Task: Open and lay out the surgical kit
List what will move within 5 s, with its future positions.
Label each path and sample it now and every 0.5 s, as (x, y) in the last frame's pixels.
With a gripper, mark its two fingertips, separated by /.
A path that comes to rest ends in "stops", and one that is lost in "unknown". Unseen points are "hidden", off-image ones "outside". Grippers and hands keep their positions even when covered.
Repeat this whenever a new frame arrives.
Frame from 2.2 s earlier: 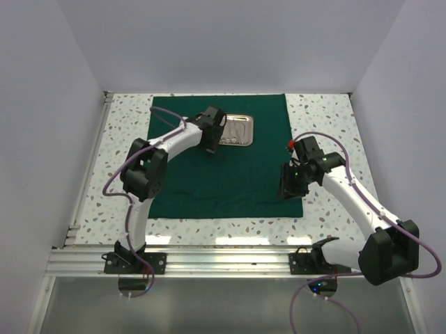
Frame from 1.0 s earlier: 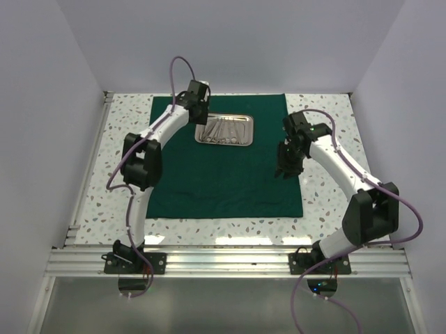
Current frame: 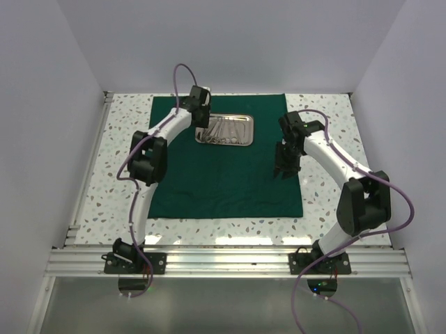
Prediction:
thin steel tweezers: (203, 129) (204, 129) (202, 125) (194, 115) (180, 160) (178, 183) (177, 189) stops
robot's left gripper: (198, 124)/(206, 125) (202, 126)/(209, 127) (205, 126)/(205, 127) (196, 113)/(196, 113) (179, 151)/(179, 151) (177, 181)/(179, 181) (171, 178)/(189, 177) (204, 105)/(221, 107) (201, 120)/(216, 122) (207, 125)/(215, 126) (206, 121)/(207, 121)

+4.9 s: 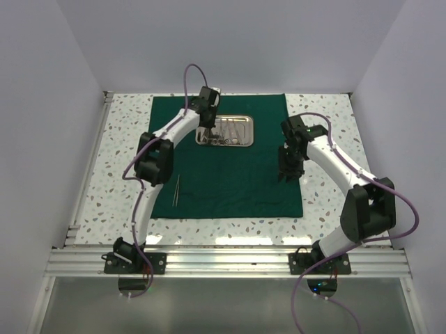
broad steel tweezers: (207, 130) (207, 131) (207, 131) (207, 131) (207, 131) (207, 131) (208, 131) (208, 131) (199, 132) (176, 183) (174, 190)
robot's left gripper: (208, 124)/(209, 124) (197, 108)/(218, 110) (202, 122)/(218, 123) (205, 126)/(212, 127) (206, 133)/(211, 133) (207, 133)/(211, 133) (207, 133)/(211, 134) (209, 133)/(209, 133) (195, 129)/(195, 129) (173, 190)/(173, 190) (171, 172)/(184, 171)

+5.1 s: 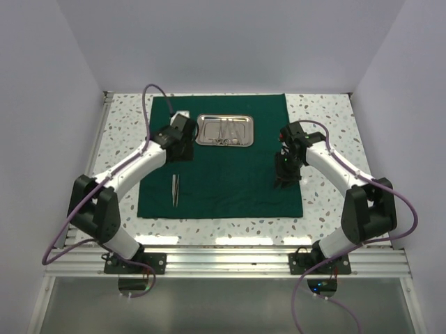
slim pointed steel instrument: (203, 130) (203, 130) (203, 130) (203, 130) (202, 131) (200, 134) (184, 145) (173, 177) (171, 186) (172, 189) (172, 192)
robot's left gripper: (176, 156)/(187, 156) (194, 124)/(202, 125) (198, 119)/(206, 120) (201, 123)/(208, 124) (204, 127)/(205, 127) (204, 128)/(204, 128) (186, 134)/(186, 134) (175, 175)/(175, 175) (171, 186)/(171, 186) (174, 188)/(174, 188) (175, 191)/(175, 191)
robot's right gripper: (275, 187)/(281, 187) (279, 187)/(285, 188) (280, 181)/(286, 182) (279, 179)/(285, 180) (276, 180)/(281, 180) (274, 174)/(279, 174) (273, 178)/(279, 179) (274, 180)/(280, 181) (277, 185)/(282, 185) stops

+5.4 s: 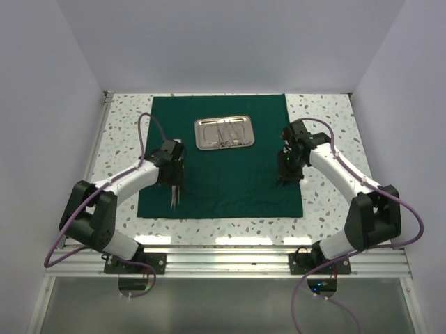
robot's left gripper: (171, 184)/(180, 184) (171, 157)/(190, 156) (186, 134)/(206, 134) (182, 131)/(205, 134) (176, 139)/(200, 142) (176, 141)/(199, 144) (169, 147)/(193, 148) (166, 151)/(190, 152) (165, 154)/(188, 155) stops
robot's right gripper: (277, 185)/(283, 185) (275, 182)/(281, 182) (272, 178)/(283, 180) (259, 139)/(282, 143) (240, 111)/(262, 114) (238, 133)/(257, 133) (236, 136)/(254, 137) (236, 134)/(253, 135) (230, 135)/(247, 135) (231, 137)/(247, 137) (240, 139)/(244, 139)

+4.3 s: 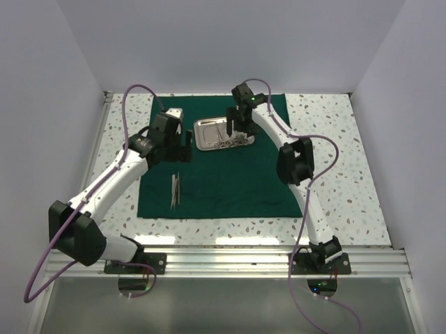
steel ring-handled forceps: (220, 136) (219, 136) (216, 136) (214, 136) (210, 136) stops
robot's left gripper: (165, 154)/(188, 156) (164, 156)/(187, 158) (164, 157)/(187, 158) (164, 157)/(188, 159) (165, 160)/(188, 162) (163, 163)/(187, 165) (161, 167)/(184, 169) (154, 170)/(177, 171) stops
robot's right gripper: (230, 136)/(247, 136) (234, 138)/(246, 138) (242, 139)/(242, 139) (239, 139)/(245, 139) (235, 138)/(243, 139) (226, 129)/(234, 130) (226, 129)/(234, 130) (227, 136)/(234, 136) (232, 137)/(235, 136) (231, 138)/(239, 138) (240, 140)/(245, 140)

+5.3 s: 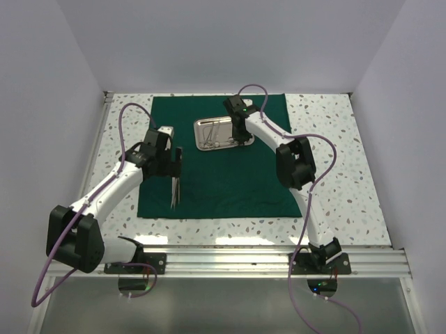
flat steel scalpel handle: hidden hidden (238, 133) (238, 133) hidden hidden hidden (240, 126) (245, 128) (245, 153) (231, 175)
robot's left gripper: (154, 170)/(177, 172) (155, 170)/(177, 172) (156, 170)/(178, 171) (158, 167)/(180, 169) (158, 166)/(180, 168) (157, 167)/(180, 169) (157, 167)/(179, 169) (157, 167)/(180, 169) (160, 165)/(182, 167) (165, 164)/(187, 165) (175, 165)/(195, 166)
robot's right gripper: (242, 140)/(244, 141) (243, 140)/(245, 140) (245, 131)/(245, 131) (234, 126)/(247, 128) (235, 140)/(245, 141) (240, 140)/(240, 140) (240, 138)/(240, 138) (241, 127)/(241, 127) (246, 127)/(246, 127) (248, 162)/(248, 162) (230, 187)/(230, 187)

